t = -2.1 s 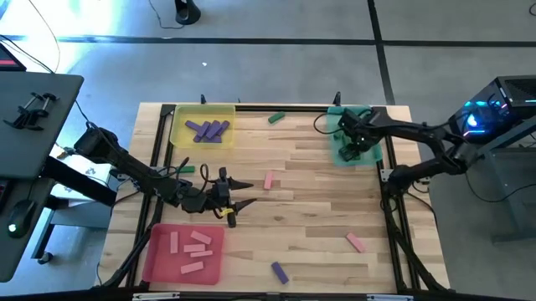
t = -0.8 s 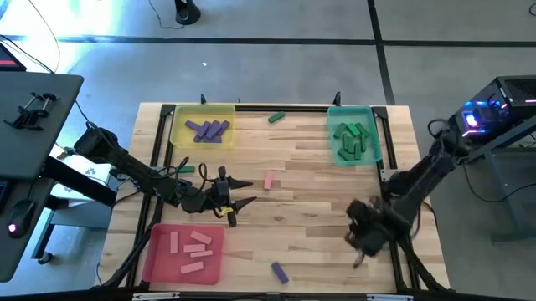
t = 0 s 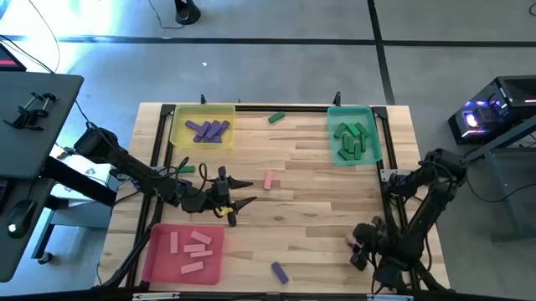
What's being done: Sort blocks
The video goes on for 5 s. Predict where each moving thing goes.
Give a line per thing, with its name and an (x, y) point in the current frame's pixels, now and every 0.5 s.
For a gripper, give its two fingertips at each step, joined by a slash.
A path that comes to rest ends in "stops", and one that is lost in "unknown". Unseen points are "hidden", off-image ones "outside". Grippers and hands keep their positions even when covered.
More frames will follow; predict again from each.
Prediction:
pink block: (355, 242) (353, 245) (329, 246) (305, 247) (294, 247) (293, 247) (293, 246) (292, 244) hidden (174, 271) (176, 263)
robot's left gripper: (254, 185)/(257, 197) (254, 185)/(257, 197) (266, 202)/(268, 215) (290, 227)/(289, 241) (295, 239)/(291, 254) (302, 240)/(298, 258) (302, 246)/(300, 253) (301, 241)/(300, 246) (226, 237)/(225, 242) (174, 257)/(175, 262) (165, 258)/(165, 264)
robot's right gripper: (349, 243)/(354, 234) (346, 245)/(351, 237) (316, 233)/(318, 230) (291, 243)/(292, 238) (289, 253)/(289, 247) (286, 251)/(287, 245) (286, 248)/(287, 240) (304, 255)/(307, 237) (315, 261)/(318, 242) (310, 259)/(314, 241) (309, 260)/(313, 242)

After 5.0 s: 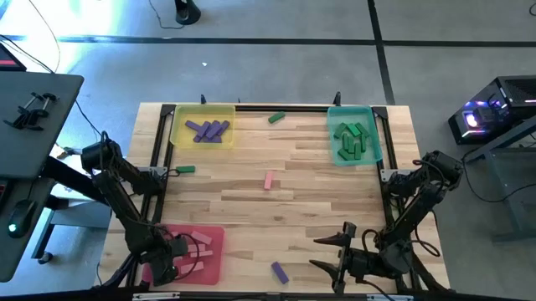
purple block: (280, 273) (280, 273) (280, 273) (280, 273) (280, 273) (280, 250) (282, 235) (281, 232) hidden hidden (281, 233)
robot's left gripper: (165, 258)/(165, 264) (163, 255)/(165, 261) (161, 249)/(164, 261) (174, 246)/(177, 259) (219, 227)/(222, 241) (231, 228)/(234, 243) (232, 227)/(235, 241) (232, 227)/(235, 242) (232, 227)/(235, 242) (232, 226)/(235, 241) (254, 233)/(257, 248)
robot's right gripper: (309, 260)/(313, 242) (309, 261)/(312, 243) (309, 261)/(312, 243) (301, 268)/(301, 251) (286, 286)/(283, 270) (279, 258)/(280, 244) (278, 233)/(284, 221) (278, 235)/(281, 221) (282, 241)/(276, 229) (279, 235)/(277, 229) (278, 227)/(278, 223)

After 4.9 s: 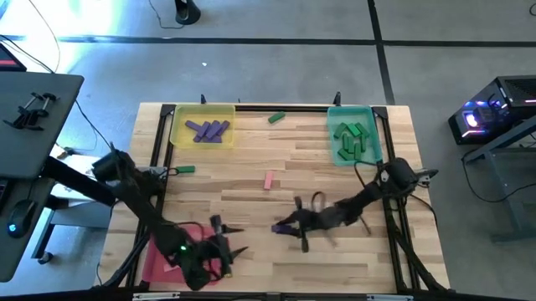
purple block: (281, 229) (281, 247) (282, 247) (282, 247) (282, 247) (281, 246) hidden (206, 130) stops
robot's left gripper: (244, 229)/(247, 244) (287, 235)/(288, 252) (288, 237)/(289, 253) (291, 243)/(291, 248) (288, 244)/(288, 249) (282, 237)/(282, 242) (242, 169)/(244, 172) (201, 120)/(204, 123) (199, 128)/(201, 131) (199, 127)/(204, 133) (197, 110)/(205, 117)
robot's right gripper: (275, 230)/(275, 226) (278, 249)/(277, 243) (278, 248)/(277, 242) (278, 248)/(277, 242) (276, 251)/(275, 242) (287, 252)/(287, 235) (319, 258)/(321, 240) (320, 264)/(322, 247) stops

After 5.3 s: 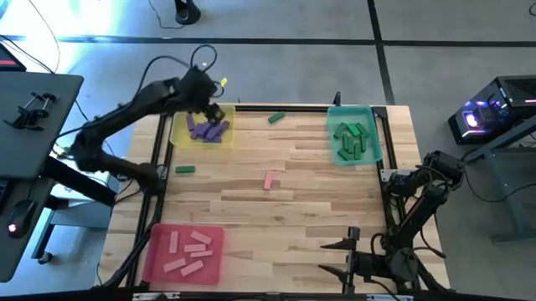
green block: (185, 169) (185, 169) (185, 169) hidden hidden (185, 169) (187, 172) (194, 177) (198, 179) hidden (267, 204)
robot's left gripper: (208, 99)/(216, 106) (237, 151)/(238, 162) (217, 175)/(219, 182) (196, 172)/(200, 179) (185, 167)/(193, 177) (180, 164)/(183, 176) (183, 168)/(183, 178) (189, 174)/(189, 177) (208, 177)/(208, 181) (255, 178)/(254, 182) (272, 203)/(271, 207)
robot's right gripper: (318, 265)/(320, 248) (319, 270)/(320, 252) (317, 267)/(318, 250) (315, 265)/(316, 248) (310, 265)/(311, 247) (309, 264)/(310, 247) (309, 266)/(310, 249) (311, 270)/(312, 253) (314, 271)/(314, 253) (296, 254)/(297, 238) (275, 225)/(277, 210)

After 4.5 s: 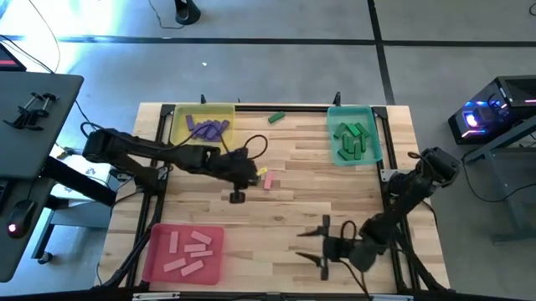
green block: hidden (267, 204) (268, 207) (273, 202) (291, 185) (314, 168) (348, 147) (354, 145) (357, 149) stops
robot's left gripper: (255, 178)/(254, 182) (272, 203)/(271, 207) (273, 205)/(272, 209) (274, 200)/(273, 205) (274, 199)/(273, 207) (269, 192)/(271, 205) (273, 191)/(274, 204) (272, 193)/(274, 206) (274, 192)/(278, 203) (268, 175)/(274, 183) (270, 176)/(276, 183)
robot's right gripper: (296, 254)/(297, 238) (275, 225)/(277, 210) (268, 214)/(269, 199) (266, 210)/(267, 198) (267, 205)/(268, 200) (313, 158)/(315, 155) (346, 143)/(350, 141) (354, 145)/(359, 143) (351, 141)/(361, 136) (330, 149)/(338, 141) (316, 198)/(322, 185)

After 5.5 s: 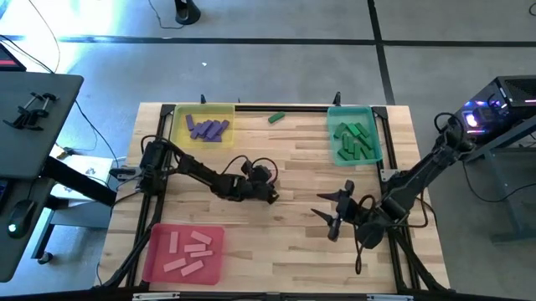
pink block: (269, 178) (268, 178) (268, 179) (267, 180) (268, 184) (262, 199) (225, 227) (196, 250) (200, 252) (204, 255) (204, 255)
robot's left gripper: (271, 171)/(276, 178) (266, 170)/(273, 178) (272, 173)/(276, 177) (269, 174)/(275, 184) (270, 180)/(273, 185) (275, 194)/(276, 198) (239, 249)/(239, 253) (188, 250)/(189, 254) (188, 240)/(191, 247) (191, 228)/(198, 241) (218, 209)/(226, 224)
robot's right gripper: (312, 208)/(317, 195) (311, 209)/(316, 196) (311, 211)/(315, 199) (311, 211)/(315, 199) (311, 212)/(315, 199) (313, 217)/(316, 204) (306, 217)/(311, 204) (303, 215)/(308, 202) (295, 211)/(299, 198) (285, 186)/(288, 174) (277, 145)/(282, 137)

